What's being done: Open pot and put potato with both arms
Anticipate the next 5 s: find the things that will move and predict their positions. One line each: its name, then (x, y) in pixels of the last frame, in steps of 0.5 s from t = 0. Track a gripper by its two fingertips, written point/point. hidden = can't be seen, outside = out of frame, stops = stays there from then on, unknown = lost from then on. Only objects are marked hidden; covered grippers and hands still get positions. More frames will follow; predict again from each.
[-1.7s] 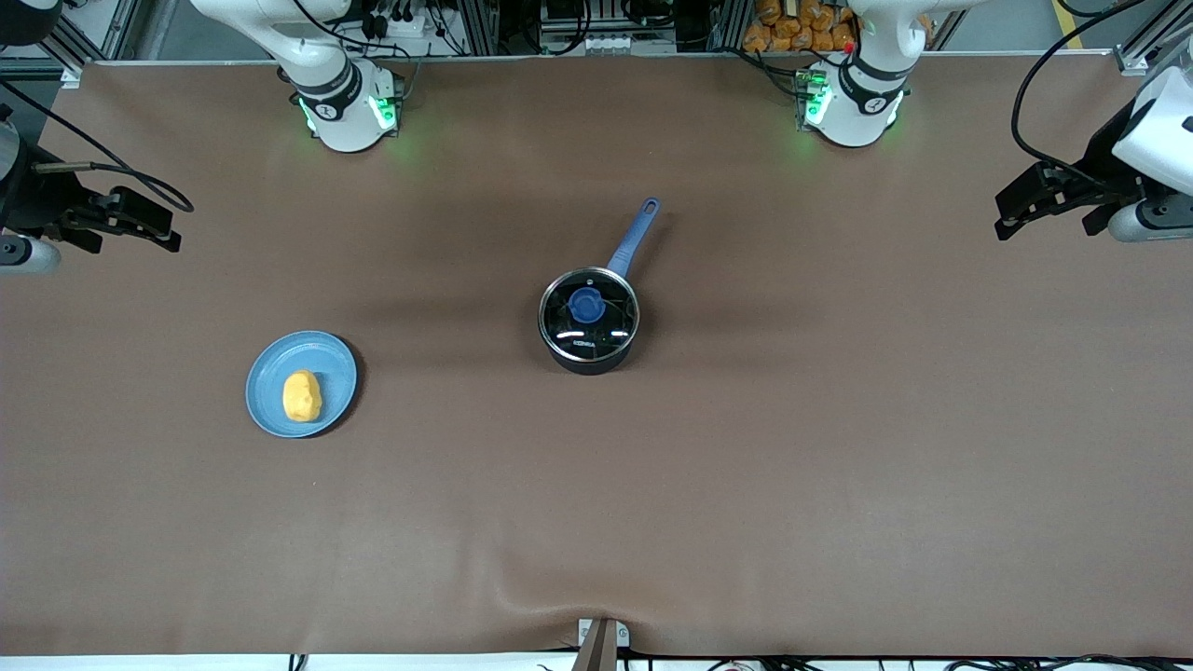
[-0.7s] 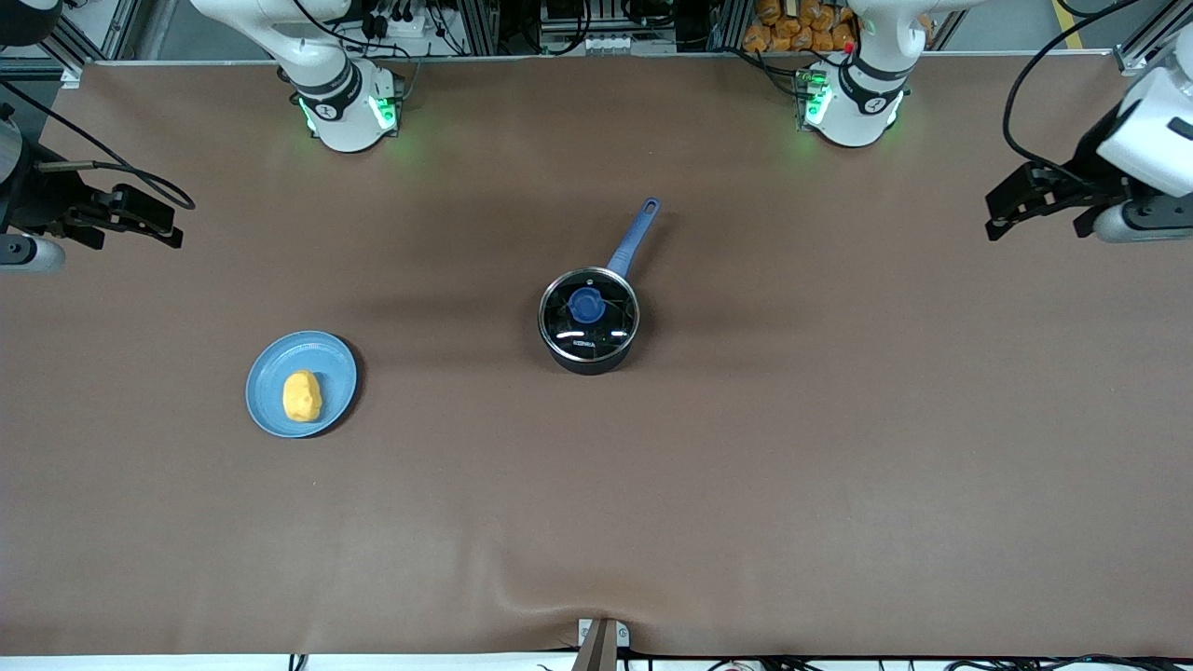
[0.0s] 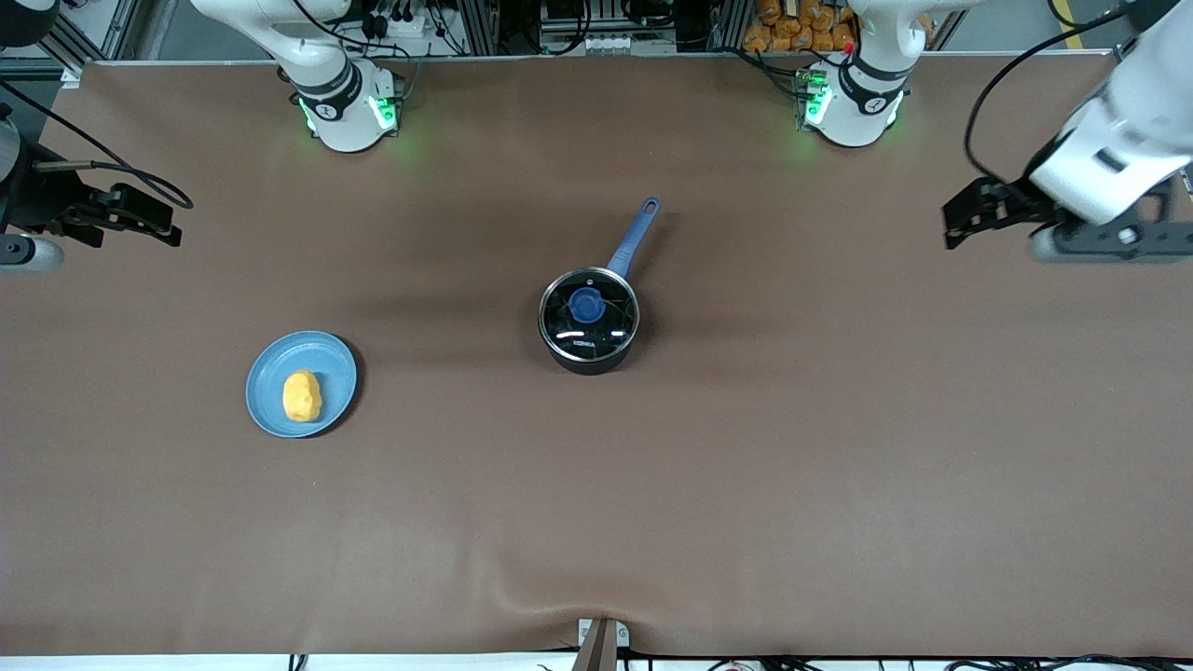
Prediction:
yellow potato: (302, 395) (302, 395) (302, 395) (302, 395) (302, 395) (302, 395) (302, 395) (300, 396) (294, 399) (264, 370) (201, 294)
robot's left gripper: (952, 243)/(1031, 243) (834, 282)/(905, 286) (696, 311)/(759, 306) (615, 320)/(673, 307) (568, 328)/(618, 307) (564, 329)/(610, 304) (560, 322)/(605, 298) (568, 319)/(614, 295) (568, 319)/(614, 294) (576, 316)/(607, 299) (577, 320)/(606, 304)
robot's right gripper: (106, 240)/(177, 239) (106, 240)/(177, 239) (138, 272)/(203, 272) (190, 319)/(248, 320) (235, 358)/(287, 359) (261, 383)/(310, 381) (274, 394)/(322, 392) (282, 401)/(325, 399) (289, 407)/(316, 405) (259, 381)/(289, 379) (208, 299)/(242, 296)

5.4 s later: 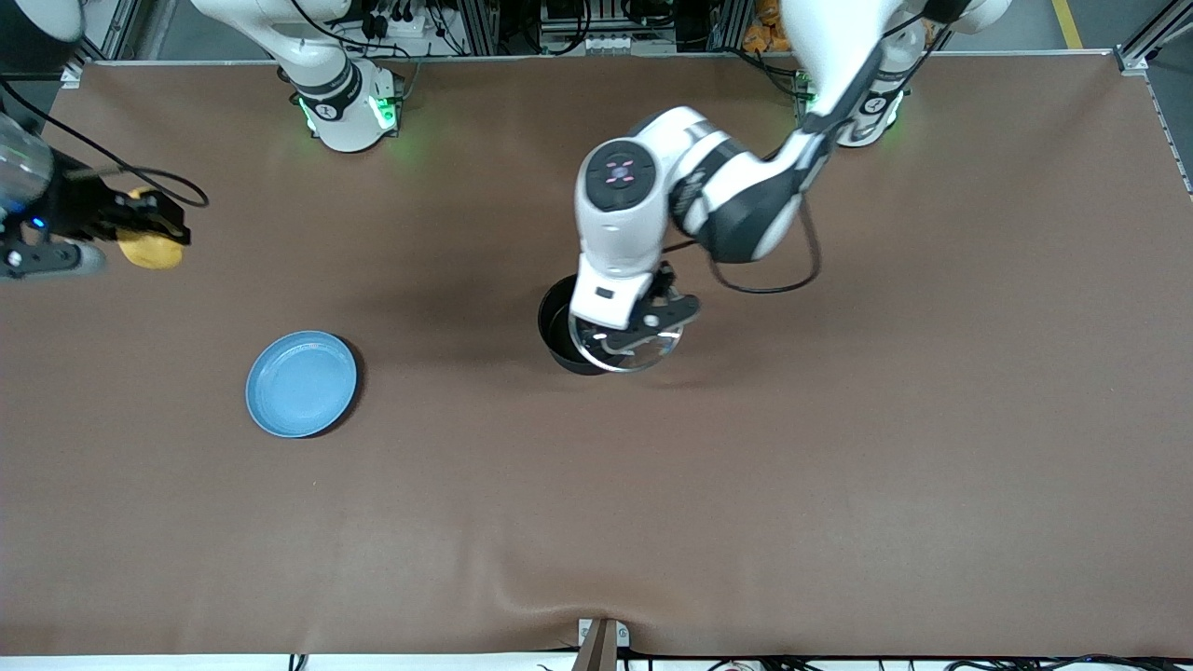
yellow potato: (149, 229) (132, 224) (181, 226) (350, 244) hidden hidden (579, 330) stops
glass lid with blue knob: (626, 319) (718, 343) (839, 358) (897, 371) (895, 377) (891, 382) stops
robot's left gripper: (607, 324)/(640, 309) (709, 350)/(748, 339) (829, 364)/(867, 357) (890, 375)/(925, 373) (894, 384)/(927, 386) (883, 381)/(914, 383) (878, 382)/(911, 384) (893, 395)/(945, 397) (938, 387)/(997, 388) (984, 342)/(1051, 343) (1013, 288)/(1086, 289)
robot's right gripper: (147, 241)/(187, 237) (131, 236)/(173, 231) (174, 237)/(215, 234) (338, 253)/(378, 252) (501, 305)/(535, 305) (559, 322)/(589, 323) (572, 330)/(600, 331) (571, 335)/(598, 335) (565, 335)/(602, 336) (542, 319)/(577, 322) (455, 288)/(497, 290)

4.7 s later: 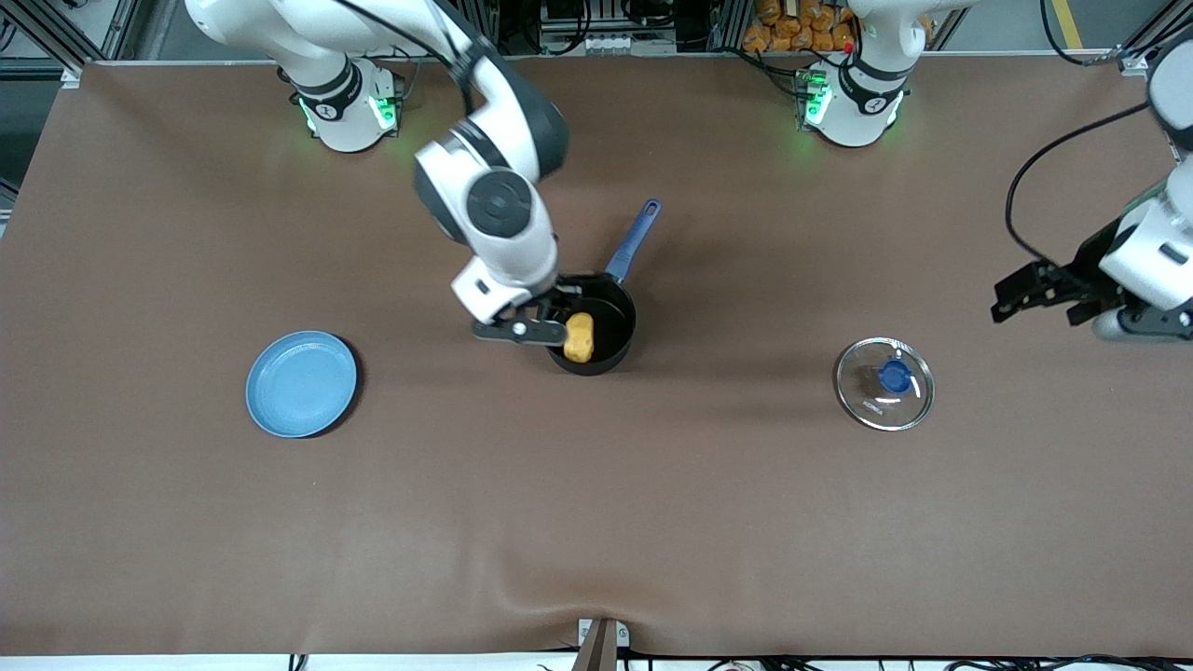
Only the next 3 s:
robot's left gripper: (997, 319)/(1067, 320) (1018, 268)/(1093, 270) (1015, 233)/(1094, 231) (1022, 229)/(1105, 226) (1036, 228)/(1121, 225) stops
robot's right gripper: (521, 306)/(560, 309) (385, 272)/(430, 276) (241, 233)/(312, 243) (113, 253)/(187, 253) stops

